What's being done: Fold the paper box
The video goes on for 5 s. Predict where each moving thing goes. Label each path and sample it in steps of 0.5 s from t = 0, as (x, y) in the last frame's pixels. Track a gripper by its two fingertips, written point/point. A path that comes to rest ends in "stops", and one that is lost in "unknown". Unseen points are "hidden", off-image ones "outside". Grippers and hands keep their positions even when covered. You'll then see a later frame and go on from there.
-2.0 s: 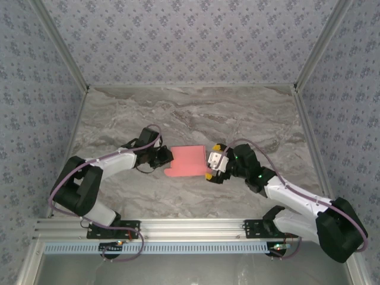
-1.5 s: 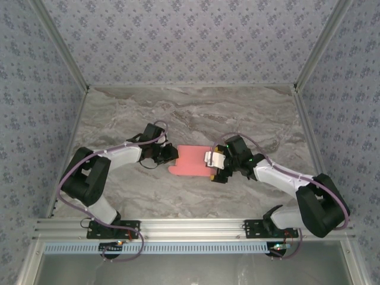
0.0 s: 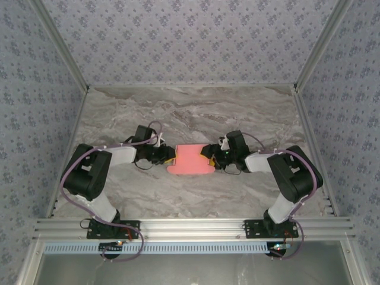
pink paper box: (192, 159) (193, 157) (197, 157) (201, 158) (202, 158) (199, 156) (197, 155) (198, 161) stops
robot's left gripper: (174, 160)/(176, 158) (155, 152)/(170, 147) (174, 162)/(184, 182) (179, 155)/(186, 173) (187, 156)/(190, 166) (187, 157)/(190, 167) (180, 155)/(183, 163) (183, 160)/(185, 170) stops
robot's right gripper: (199, 154)/(205, 161) (201, 153)/(204, 160) (209, 154)/(212, 161) (211, 156)/(214, 163) (210, 153)/(214, 165) (213, 146)/(221, 165) (220, 142)/(233, 152) (210, 148)/(223, 146) (209, 148)/(215, 147) (210, 149)/(217, 148) (214, 153)/(226, 151)

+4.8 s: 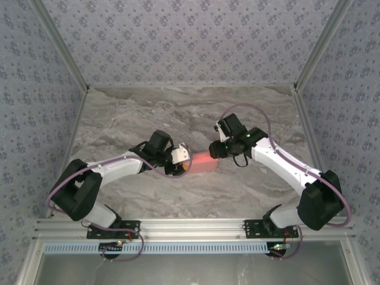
robot's right gripper: (213, 152)/(223, 150) (217, 150)/(230, 148) (219, 154)/(226, 149) (213, 149)/(217, 146) (214, 149)/(216, 148) (211, 148)/(216, 147) (212, 151)/(216, 150) (211, 151)/(213, 151) (210, 154)/(213, 153) (212, 154)/(215, 154) (211, 151)/(215, 151)

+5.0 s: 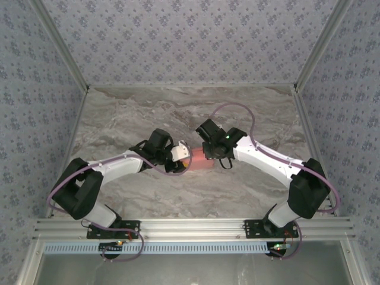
robot's left gripper: (185, 157)/(187, 166) (185, 156)/(187, 166) (185, 156)/(188, 166) (185, 156)/(187, 166) (185, 155)/(187, 165) (179, 145)/(187, 160) (161, 138)/(176, 147) (166, 148)/(178, 155) (173, 147)/(178, 150) (171, 147)/(178, 153) (173, 150)/(174, 150)

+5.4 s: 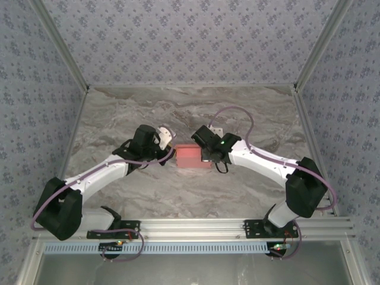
robot's left gripper: (174, 149)/(175, 150) (176, 147)/(176, 147) (177, 145)/(178, 145) (176, 146)/(176, 146) (176, 148)/(176, 148) (176, 150)/(176, 150) (176, 150)/(176, 150) (177, 149)/(177, 150) (177, 149)/(179, 150) (163, 148)/(179, 154) (170, 145)/(185, 145)
robot's right gripper: (212, 153)/(212, 153) (212, 154)/(212, 154) (212, 154)/(212, 154) (211, 153)/(211, 153) (211, 153)/(211, 153) (210, 154)/(213, 154) (212, 150)/(222, 148) (197, 162)/(202, 145) (191, 159)/(192, 147) (192, 156)/(193, 148) (191, 155)/(192, 148)

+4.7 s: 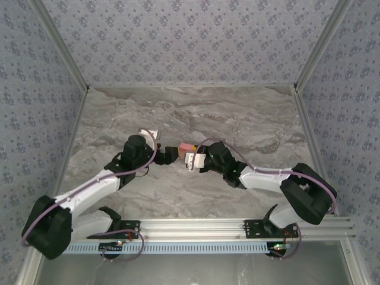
robot's left gripper: (161, 146)/(177, 149) (175, 144)/(186, 144) (179, 145)/(188, 143) (179, 146)/(186, 144) (178, 145)/(186, 144) stops
robot's right gripper: (192, 155)/(193, 149) (192, 155)/(193, 148) (195, 155)/(196, 146) (198, 159)/(199, 147) (202, 143)/(204, 138) (207, 145)/(208, 144) (209, 149)/(209, 148) (207, 151)/(207, 151) (206, 151)/(207, 151) (202, 141)/(202, 140) (201, 148)/(201, 147)

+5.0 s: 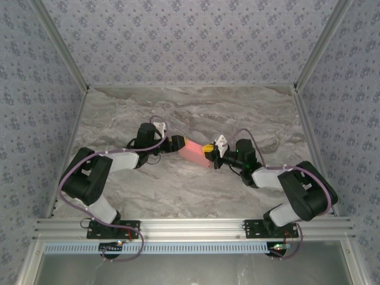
robot's left gripper: (177, 144)/(185, 141) (176, 144)/(185, 141) (171, 141)/(180, 138) (172, 142)/(180, 140) (172, 141)/(180, 139) (172, 141)/(180, 138) (170, 139)/(179, 135) (168, 149)/(177, 145) (149, 145)/(163, 141) (132, 148)/(149, 144) (129, 150)/(146, 145)
robot's right gripper: (202, 149)/(202, 149) (194, 145)/(194, 144) (194, 144)/(194, 144) (193, 143)/(193, 142) (191, 142)/(191, 142) (186, 136)/(187, 135) (187, 137)/(188, 137) (188, 140)/(192, 134) (190, 144)/(197, 134) (192, 148)/(198, 138) (191, 149)/(197, 138)

